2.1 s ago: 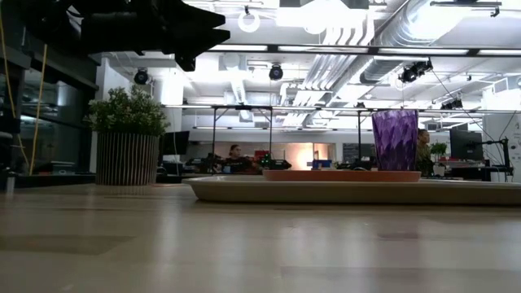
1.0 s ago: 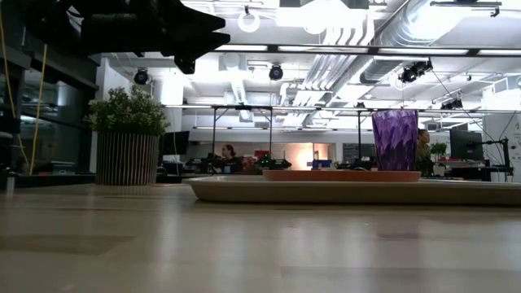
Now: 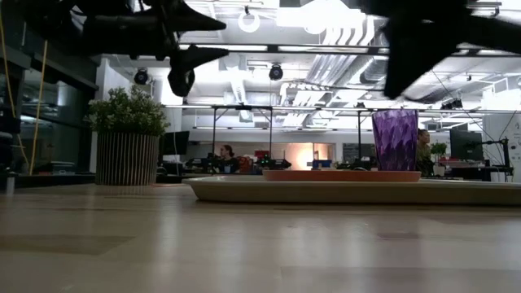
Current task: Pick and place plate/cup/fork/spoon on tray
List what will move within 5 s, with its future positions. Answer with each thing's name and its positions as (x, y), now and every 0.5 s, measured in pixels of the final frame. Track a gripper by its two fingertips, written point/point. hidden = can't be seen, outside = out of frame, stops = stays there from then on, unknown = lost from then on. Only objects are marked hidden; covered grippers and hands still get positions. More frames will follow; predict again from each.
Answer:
iridescent metal fork: (391, 94) (326, 89) (322, 86) (319, 91) (325, 86) (304, 86) (265, 94) (234, 107) (238, 143) (242, 153) (247, 161)
robot's left gripper: (228, 49)/(226, 28) (255, 59)/(249, 30) (273, 94)/(271, 67) (275, 96)/(276, 77) (271, 101)/(271, 100) (264, 105)/(264, 105) (235, 102)/(235, 102) (226, 114)/(226, 114) (237, 151)/(237, 151) (234, 172)/(234, 172) (235, 177)/(235, 177)
robot's right gripper: (388, 96)/(388, 96) (337, 95)/(337, 95) (332, 93)/(332, 93) (326, 95)/(326, 95) (327, 95)/(326, 94) (339, 77)/(329, 61) outside outside outside stops

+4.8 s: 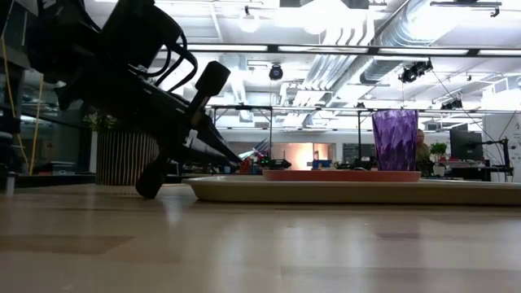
iridescent metal fork: (244, 155) (252, 168) (240, 158) (208, 155) (204, 174) (226, 155) (251, 100) (210, 96) (201, 100) (212, 110) (224, 120)
orange plate: (342, 177) (339, 177) (297, 176) (297, 176) (297, 176) (309, 177) (309, 177) (309, 177) (314, 177) (324, 177) (333, 177)
robot's left gripper: (234, 177)/(234, 177) (227, 176)/(227, 176) (221, 160)/(221, 160) (188, 161)/(188, 161) (185, 177)/(185, 177) (209, 156)/(209, 156) (210, 110)/(210, 110) (164, 88)/(164, 88) (148, 118)/(148, 118) (162, 117)/(162, 117) (188, 110)/(188, 110)

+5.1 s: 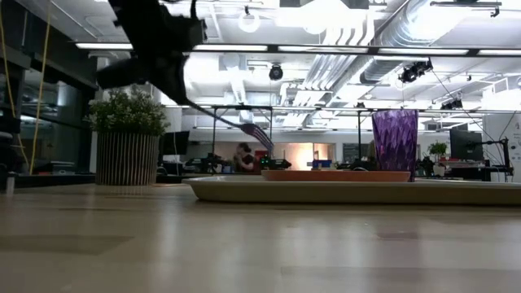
iridescent metal fork: (226, 122) (224, 122) (221, 123) (228, 141) (235, 155) (237, 162) (238, 173) (239, 178) stops
robot's left gripper: (183, 104)/(183, 104) (209, 48)/(209, 48) (186, 132)/(186, 132) (212, 147)/(212, 147) (225, 167)/(225, 167) (224, 173)/(224, 173) (221, 185)/(221, 185) (221, 188)/(225, 184) (229, 186)/(238, 177) (230, 166)/(239, 157) (239, 147)/(240, 146)

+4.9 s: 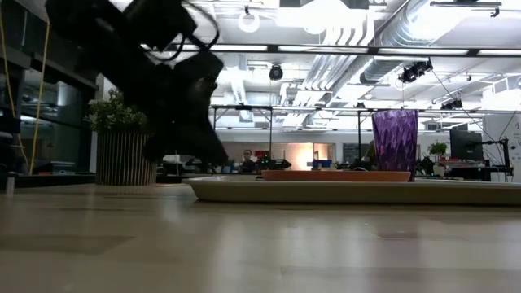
robot's left gripper: (227, 159)/(228, 159) (237, 165)/(237, 165) (240, 172)/(240, 172) (246, 175)/(246, 175) (239, 179)/(239, 179) (225, 181)/(225, 181) (215, 190)/(215, 190) (221, 189)/(221, 189) (224, 188)/(224, 188) (222, 188)/(222, 188) (227, 197)/(227, 197)

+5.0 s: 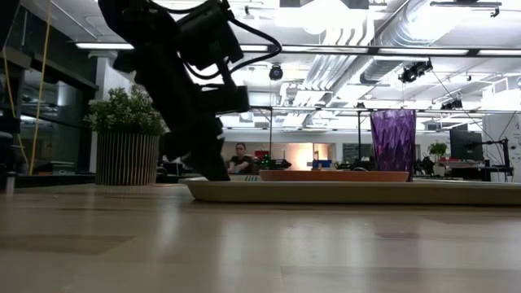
iridescent metal fork: (241, 180) (251, 181) (251, 181) (251, 181) (251, 181) hidden hidden hidden hidden hidden (256, 180)
orange plate: (334, 177) (334, 177) (334, 177) (334, 177) (334, 177) (337, 177) (340, 177) (343, 177) stops
robot's left gripper: (227, 197)/(227, 197) (250, 190)/(250, 190) (247, 186)/(247, 186) (240, 181)/(240, 181) (257, 173)/(257, 173) (270, 166)/(270, 166) (270, 155)/(270, 155) (271, 184)/(271, 184) (265, 183)/(265, 183) (267, 173)/(267, 173) (279, 104)/(279, 104)

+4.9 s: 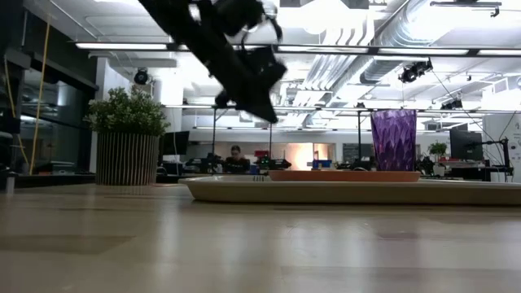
robot's left gripper: (276, 123)/(276, 123) (228, 13)/(228, 13) outside outside outside (212, 57)/(212, 56) (215, 32)/(214, 27) (213, 26)/(212, 20) (213, 68)/(217, 65) (194, 159)/(198, 159) (190, 179)/(193, 180)
robot's right gripper: outside (421, 6)/(425, 12) (398, 28)/(409, 35) (324, 21)/(319, 28) (394, 28)/(390, 42) (394, 28)/(389, 43) (396, 25)/(389, 41) (398, 21)/(389, 38) (398, 9)/(389, 27) (394, 17)/(387, 33) (392, 21)/(386, 35)

